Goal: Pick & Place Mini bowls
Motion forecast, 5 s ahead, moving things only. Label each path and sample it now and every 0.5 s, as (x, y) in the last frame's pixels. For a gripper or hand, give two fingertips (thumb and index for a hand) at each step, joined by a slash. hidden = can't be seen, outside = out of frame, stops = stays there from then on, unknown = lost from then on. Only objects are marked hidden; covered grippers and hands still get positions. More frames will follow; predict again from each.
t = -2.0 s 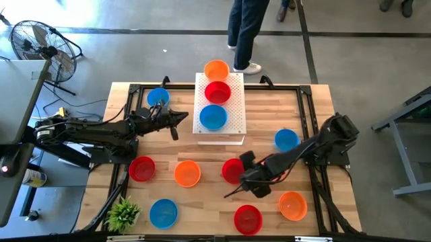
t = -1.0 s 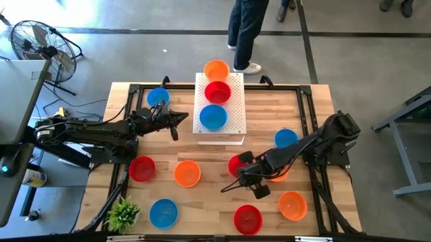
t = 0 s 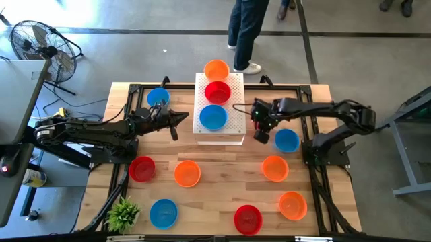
red mini bowl: (265, 120) (265, 118) (265, 117) (265, 117) (264, 117) (262, 93) (239, 81) (226, 82) (219, 86) (218, 90) (218, 91)
robot's right gripper: (259, 129)/(259, 129) (259, 126)/(259, 125) (267, 109)/(271, 104) (266, 111)/(268, 107) (267, 111)/(267, 111) (272, 90)/(272, 90) (244, 76)/(244, 76) (231, 80)/(231, 80) (228, 81)/(228, 81) stops

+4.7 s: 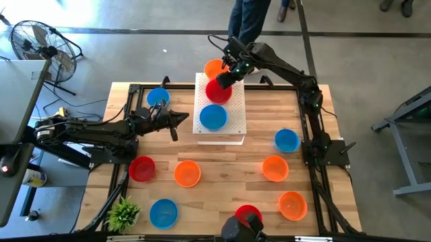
blue mini bowl: (164, 214) (164, 214) (164, 214) (164, 214) (164, 214) (164, 214) (164, 214) (164, 214) (166, 213) (172, 184) (178, 147)
robot's left gripper: (190, 115)/(190, 115) (190, 115)/(190, 115) (190, 115)/(190, 116) (190, 115)/(190, 115) (184, 147)/(184, 147) (175, 171)/(174, 175) (167, 195)/(167, 203) (166, 197)/(166, 202) (164, 199)/(164, 199) (168, 171)/(168, 171) (170, 139)/(170, 139)
robot's right gripper: (226, 83)/(228, 82) (227, 80)/(228, 79) (234, 86)/(234, 86) (253, 105)/(253, 105) (261, 107)/(261, 107) (257, 119)/(257, 119) (256, 124)/(256, 124) stops

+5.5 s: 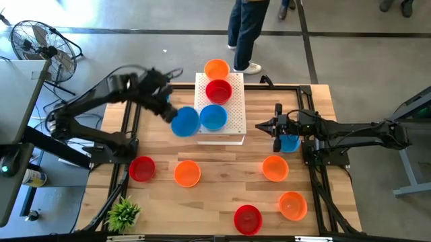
blue mini bowl: (185, 122) (202, 107) (207, 105) (210, 107) (212, 111) (213, 114) stops
robot's left gripper: (177, 115)/(177, 115) (193, 99)/(193, 99) (200, 100)/(200, 100) (203, 102)/(203, 102) (203, 105)/(203, 105) (202, 105)/(204, 106) (203, 103)/(204, 104) (212, 100)/(212, 100) (204, 105)/(204, 105) (194, 113)/(194, 113) (190, 111)/(190, 111)
robot's right gripper: (255, 126)/(255, 126) (255, 127)/(255, 127) (255, 127)/(255, 127) (255, 127)/(255, 127) (255, 128)/(255, 128) (255, 128)/(255, 128) (255, 128)/(255, 128) (255, 130)/(255, 130) (255, 131)/(255, 131) (264, 135)/(264, 135) (272, 164)/(273, 158)

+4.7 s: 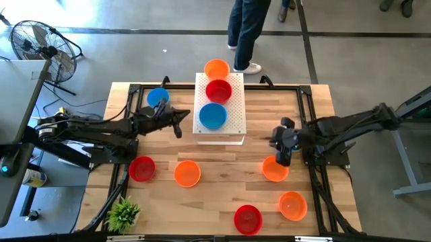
orange mini bowl: (275, 168) (275, 168) (275, 168) (268, 164) (265, 139) (267, 112) (267, 108) stops
robot's right gripper: (269, 146)/(269, 144) (272, 178)/(274, 170) (268, 184)/(270, 179) (263, 185)/(263, 185) (264, 155)/(264, 155) (265, 124)/(265, 124) (265, 117)/(265, 117) (261, 115)/(261, 113) (274, 99)/(279, 97) (272, 104)/(276, 103) (273, 105)/(273, 105)

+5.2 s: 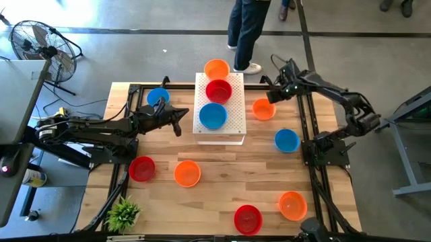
orange mini bowl: (264, 109) (264, 109) (264, 109) (263, 109) (263, 109) (266, 91) (259, 66) (233, 57) (220, 60) (218, 64) (218, 67)
human hand: outside outside outside outside outside outside outside (262, 229)/(278, 231) (246, 230)/(259, 234) (242, 229)/(255, 234) (240, 231)/(253, 235)
robot's right gripper: (275, 99)/(275, 99) (274, 103)/(278, 102) (271, 108)/(275, 107) (271, 107)/(271, 107) (271, 107)/(271, 107) (274, 96)/(274, 96) (268, 63)/(268, 63) (239, 56)/(239, 56) (231, 58)/(231, 58) (229, 61)/(229, 61) (228, 62)/(229, 62)

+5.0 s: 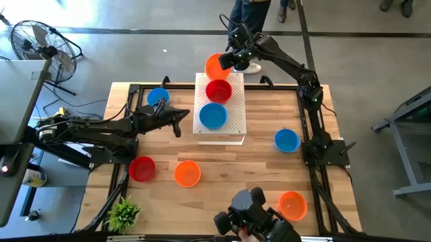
robot's left gripper: (190, 111)/(190, 111) (190, 111)/(190, 111) (190, 111)/(190, 111) (190, 111)/(190, 111) (190, 112)/(190, 112) (190, 113)/(190, 113) (188, 115)/(188, 115) (176, 131)/(176, 131) (159, 155)/(159, 156) (149, 152)/(150, 160) (150, 159)/(149, 164)
robot's right gripper: (228, 62)/(229, 62) (226, 64)/(228, 63) (225, 65)/(228, 64) (227, 64)/(227, 64) (217, 66)/(217, 66) (239, 79)/(239, 79) (262, 98)/(262, 98) (265, 101)/(265, 101) (263, 106)/(263, 106) (261, 111)/(261, 111) (261, 112)/(261, 112)

